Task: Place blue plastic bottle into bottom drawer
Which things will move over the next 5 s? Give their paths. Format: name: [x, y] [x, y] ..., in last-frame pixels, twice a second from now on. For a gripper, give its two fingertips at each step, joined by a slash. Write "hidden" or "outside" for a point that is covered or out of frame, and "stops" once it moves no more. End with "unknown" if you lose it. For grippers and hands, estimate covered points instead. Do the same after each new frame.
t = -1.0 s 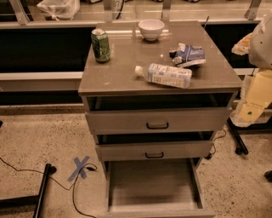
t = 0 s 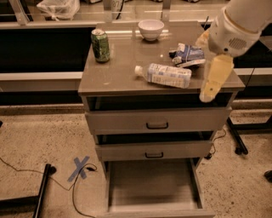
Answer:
clear plastic bottle with blue label: [165, 75] [165, 75] [165, 75] [165, 78] [169, 80] [169, 88] [170, 92] [173, 97] [183, 106] [172, 122] [165, 139]
robot gripper with yellow fingers: [205, 100]/[197, 43] [183, 90]/[176, 46] [170, 91]/[166, 57] [166, 87]/[163, 66] [168, 86]/[165, 72] [169, 94]/[166, 78] [171, 98]/[167, 81] [175, 104]/[170, 86] [184, 115]/[178, 96] [174, 129]/[169, 112] [167, 147]/[163, 129]

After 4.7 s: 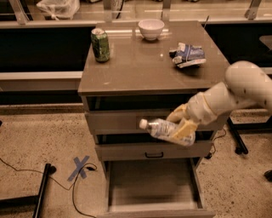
clear plastic bottle with blue label: [168, 131] [163, 144] [160, 154] [159, 163] [161, 172] [163, 180] [162, 184] [161, 185] [161, 188] [166, 191] [171, 191]
robot gripper with yellow fingers: [171, 138]/[166, 120] [165, 151]/[162, 133] [162, 161]/[159, 144] [160, 170]/[157, 153] [162, 180]/[160, 164] [164, 187]/[162, 171] [163, 190]/[161, 175] [163, 192]/[161, 177] [163, 194]/[160, 174] [165, 199]/[161, 168] [172, 211]/[166, 169]

